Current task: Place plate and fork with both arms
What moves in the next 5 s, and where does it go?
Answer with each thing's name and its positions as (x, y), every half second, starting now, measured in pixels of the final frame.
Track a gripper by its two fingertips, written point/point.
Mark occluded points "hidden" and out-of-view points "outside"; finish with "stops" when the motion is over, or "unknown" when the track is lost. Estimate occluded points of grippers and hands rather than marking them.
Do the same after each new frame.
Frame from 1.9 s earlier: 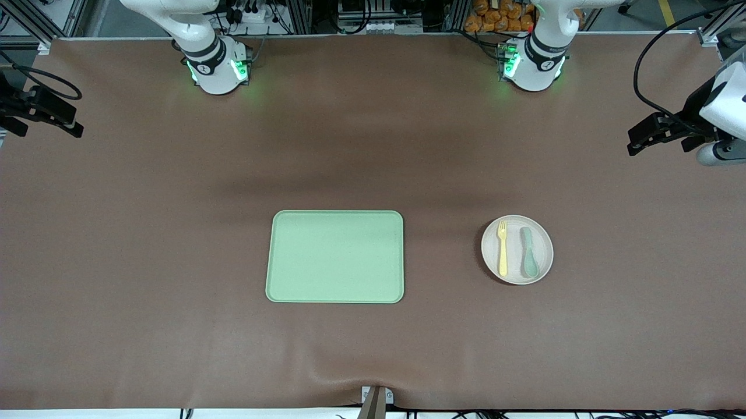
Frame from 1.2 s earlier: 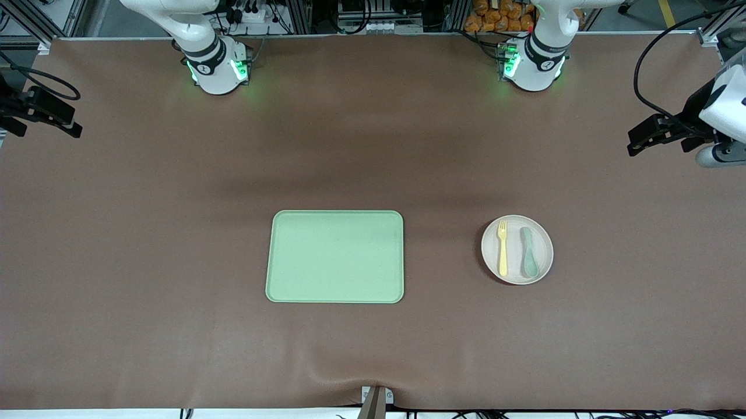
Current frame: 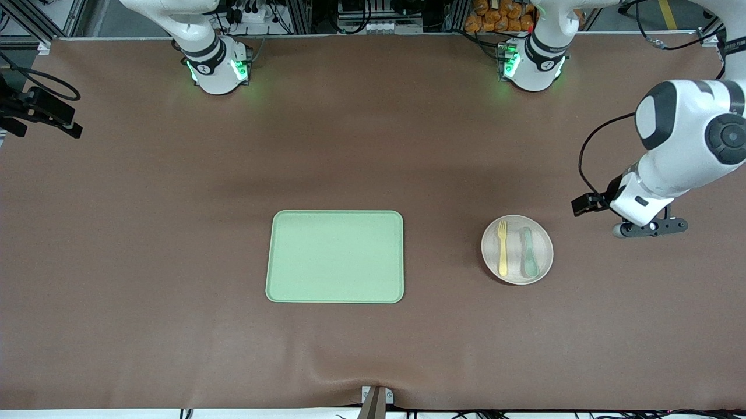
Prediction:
round beige plate: (518, 249) (518, 249) (518, 249) (518, 249) (516, 250) (512, 252) (507, 254) (483, 255) (435, 257) (388, 258) (365, 259)
yellow fork: (502, 249) (502, 249) (502, 249) (502, 249) (501, 249) (498, 251) (494, 253) (470, 254) (424, 254) (377, 255) (356, 257)
green spoon: (529, 253) (529, 253) (529, 253) (529, 253) (528, 253) (524, 255) (520, 256) (496, 258) (449, 261) (402, 264) (379, 265)
robot's left gripper: (576, 213)/(613, 210) (561, 233)/(592, 228) (545, 243)/(565, 238) (540, 245)/(556, 240) (540, 244)/(550, 241) (542, 243)/(547, 242) (542, 243)/(543, 243) (518, 252)/(519, 252) (476, 262)/(478, 262) (421, 258)/(423, 258) (397, 256)/(398, 256)
robot's right gripper: (28, 132)/(79, 133) (28, 132)/(79, 133) (28, 132)/(79, 133) (28, 132)/(79, 133) (28, 132)/(79, 133) (29, 132)/(80, 133) (29, 132)/(80, 133) (29, 132)/(80, 133) (28, 132)/(79, 133) (31, 139)/(81, 141) (42, 155)/(90, 157)

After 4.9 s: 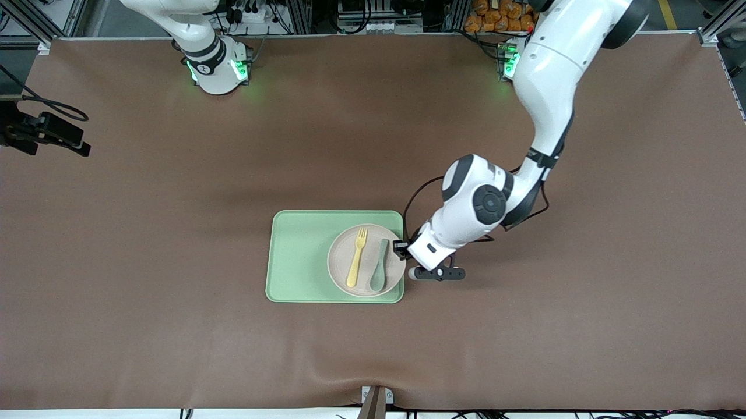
robot's left gripper: (401, 256)/(402, 256) (395, 253)/(396, 253) (395, 251)/(396, 251) (389, 252)/(390, 252) (376, 257)/(394, 255) (415, 263)/(449, 259) (522, 247)/(560, 237) (558, 211)/(600, 201) (594, 182)/(639, 174) (606, 171)/(651, 162) (636, 158)/(681, 151)
robot's right gripper: (39, 151)/(87, 152) (73, 187)/(116, 188) (96, 205)/(137, 206) (121, 218)/(161, 216) (165, 234)/(204, 233) (222, 250)/(259, 252) (280, 267)/(314, 266) (313, 260)/(338, 260) (331, 256)/(352, 256) (336, 255)/(352, 255) (341, 253)/(353, 253)

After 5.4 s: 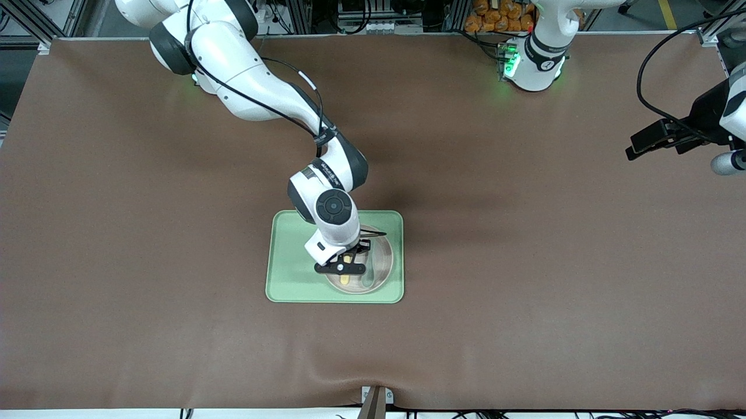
yellow fork: (349, 255) (345, 258) (318, 263) (294, 266) stops
robot's left gripper: (630, 156)/(675, 150) (627, 157)/(672, 151) (620, 156)/(665, 151) (618, 156)/(663, 151) stops
robot's right gripper: (343, 253)/(350, 254) (341, 255)/(346, 255) (311, 265)/(316, 266) (294, 266)/(299, 266) (290, 261)/(295, 261) (293, 261)/(298, 261) (293, 261)/(301, 260) (264, 261)/(295, 264) (222, 250)/(257, 256) (166, 240)/(204, 245) (106, 217)/(147, 222)

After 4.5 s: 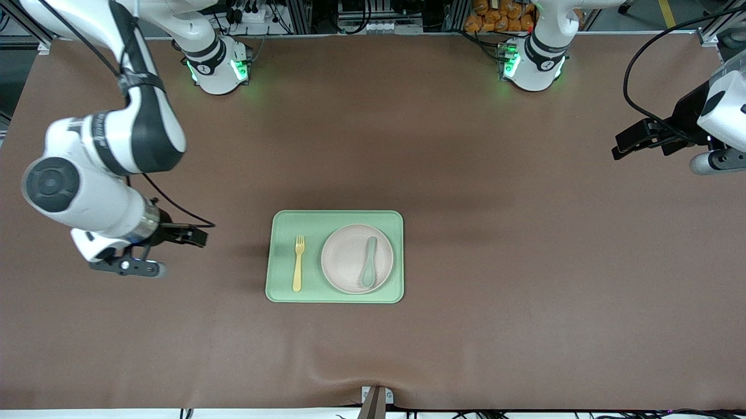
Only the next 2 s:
robot's right gripper: (164, 239)/(202, 244) (103, 216)/(145, 221) (60, 179)/(105, 185) (53, 166)/(99, 172) (37, 168)/(86, 171)

